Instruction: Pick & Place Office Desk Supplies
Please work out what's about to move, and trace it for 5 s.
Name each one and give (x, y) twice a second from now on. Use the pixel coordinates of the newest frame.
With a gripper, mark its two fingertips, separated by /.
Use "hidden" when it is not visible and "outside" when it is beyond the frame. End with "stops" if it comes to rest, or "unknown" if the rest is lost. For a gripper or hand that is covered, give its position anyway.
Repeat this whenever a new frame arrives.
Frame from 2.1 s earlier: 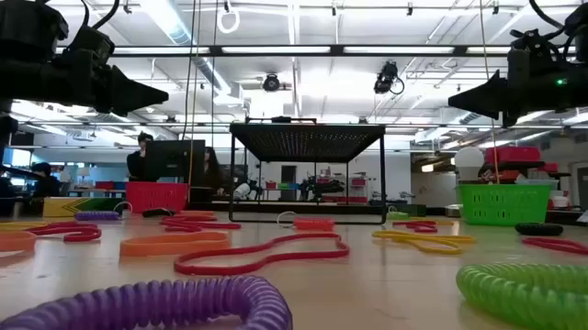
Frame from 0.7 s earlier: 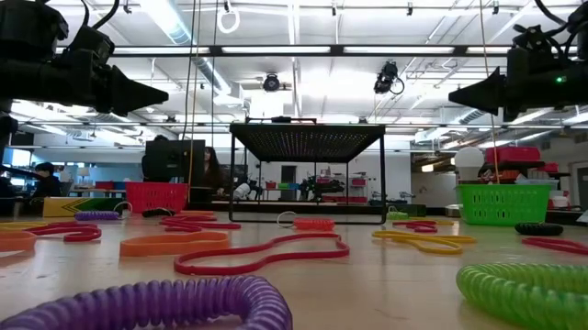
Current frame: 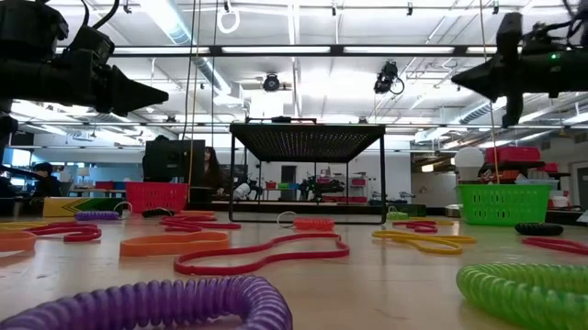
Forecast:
green plastic basket: (505, 204) (505, 204) (505, 204) (505, 204) (505, 204) (505, 204) (496, 193) (440, 113) (377, 104) (352, 124) (344, 128)
robot's left gripper: (168, 98)/(168, 98) (168, 97)/(168, 96) (168, 68)/(168, 66) (158, 37)/(158, 36) (159, 40)/(159, 37) (178, 75)/(178, 73) (179, 84)/(180, 83) (177, 87)/(177, 86) (177, 88)/(177, 86) (177, 88)/(177, 86) (179, 93)/(180, 92)
robot's right gripper: (449, 82)/(450, 83) (415, 62)/(415, 63) (445, 117)/(446, 118) (464, 151)/(471, 152) (459, 173)/(478, 175) (453, 192)/(473, 193) (457, 199)/(459, 199) (413, 89)/(415, 89) (340, 93)/(341, 93) (323, 113)/(325, 114) (313, 123)/(316, 124)

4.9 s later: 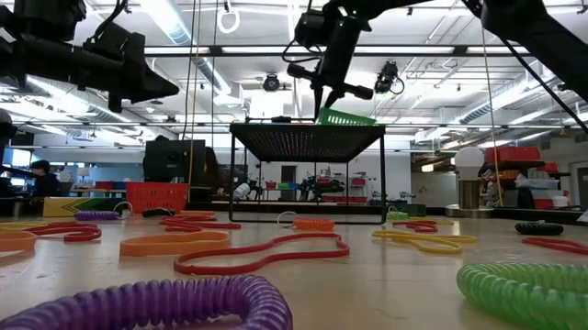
green plastic basket: (345, 127) (334, 130) (334, 130) (334, 130) (331, 129) (335, 131) stops
robot's left gripper: (178, 93)/(179, 92) (179, 94)/(180, 93) (178, 93)/(179, 91) (177, 105)/(179, 104) (178, 106)/(180, 105) (179, 106)/(180, 105) (179, 106)/(180, 105) (179, 107)/(180, 105) (178, 107)/(179, 106) (180, 115)/(182, 114) (148, 156)/(154, 156)
robot's right gripper: (315, 122)/(317, 123) (303, 113)/(317, 119) (350, 109)/(352, 109) (350, 120)/(362, 124) (342, 129)/(348, 132) (347, 131)/(349, 132) (353, 131)/(355, 132) (352, 132)/(356, 133) (351, 121)/(361, 125) (380, 102)/(380, 103) (396, 88)/(397, 88)

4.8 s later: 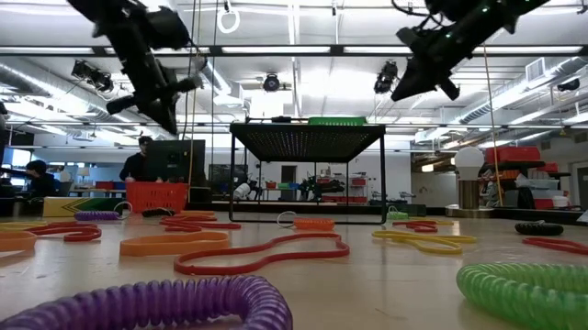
red plastic basket: (156, 197) (156, 197) (163, 197) (170, 197) (180, 175) (192, 148) (209, 117) (247, 85) (270, 110) (273, 126) (275, 131)
robot's left gripper: (173, 138)/(174, 137) (128, 174)/(145, 174) (125, 191)/(139, 193) (144, 192)/(149, 192) (139, 196)/(154, 197) (161, 187)/(162, 187) (199, 114)/(200, 113) (232, 97)/(233, 96) (254, 124)/(255, 123) (252, 131)/(254, 130) (254, 136)/(257, 135)
robot's right gripper: (392, 99)/(392, 99) (396, 82)/(396, 83) (393, 78)/(394, 79) stops

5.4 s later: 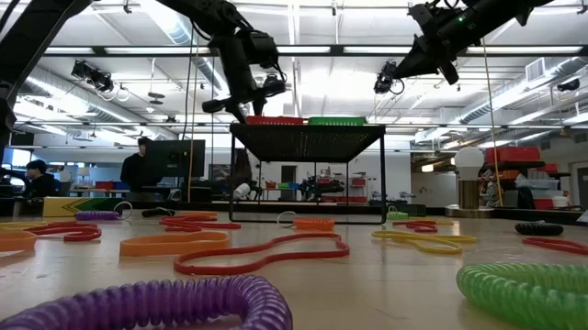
robot's left gripper: (252, 136)/(261, 133) (260, 133)/(269, 130) (255, 103)/(259, 101) (269, 85)/(270, 85) (257, 82)/(257, 82) (244, 90)/(244, 89) (241, 96)/(241, 96) (242, 95)/(242, 94) stops
robot's right gripper: (392, 77)/(393, 77) (392, 77)/(393, 77) (373, 102)/(374, 102) (364, 126)/(364, 126) (361, 119)/(361, 120) (411, 81)/(412, 81) (575, 86)/(574, 87) outside outside outside (401, 134)/(404, 136)

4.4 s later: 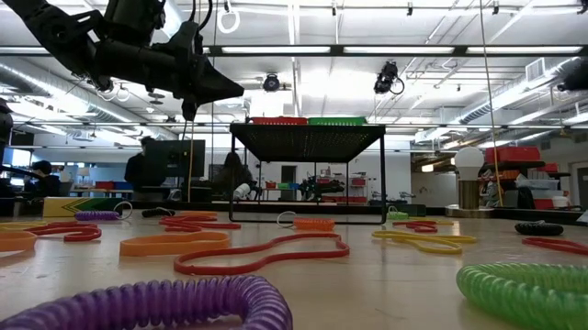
blue plastic basket: hidden hidden (330, 165) (337, 198) (337, 198) (337, 198) (337, 198) (337, 198) (337, 198) (341, 194) (339, 126)
robot's left gripper: (243, 92)/(243, 91) (243, 91)/(243, 91) (243, 95)/(243, 94) (238, 89)/(238, 88) (232, 74)/(232, 74) (222, 83)/(222, 83) (216, 89)/(216, 89) (197, 103)/(196, 102) (194, 107)/(194, 107) stops
robot's right gripper: outside (421, 116)/(423, 117) (400, 168)/(407, 171) (427, 138)/(457, 152) (435, 60)/(437, 64) (443, 39)/(442, 43) (415, 36)/(414, 38) (365, 69)/(363, 77) (338, 114)/(338, 123) (348, 185)/(348, 183) (329, 32)/(329, 34)

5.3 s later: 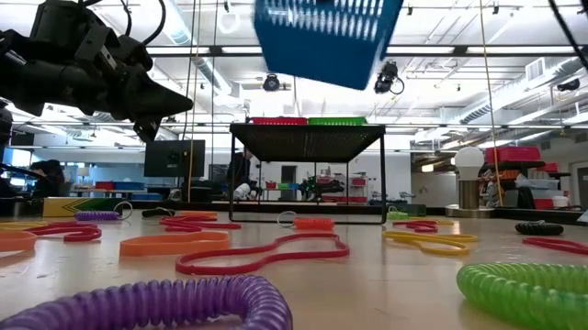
blue plastic basket: (327, 35) (317, 83) (308, 106) (305, 111) stops
robot's left gripper: (192, 104)/(191, 104) (193, 106)/(193, 106) (195, 109)/(194, 108) (194, 110)/(194, 110) (194, 110)/(194, 109) (194, 110)/(194, 110) (194, 110)/(194, 109) (195, 104)/(195, 103) (194, 92)/(194, 92) (192, 82)/(192, 82) (220, 120)/(221, 119)
robot's right gripper: (323, 10)/(323, 11) (316, 87)/(316, 87) (307, 103)/(307, 103) (306, 106)/(306, 106) (306, 106)/(308, 107) (304, 106)/(306, 106) (303, 106)/(305, 106) (296, 63)/(301, 66) (312, 41)/(312, 42) (396, 72)/(396, 73) (453, 115)/(453, 115)

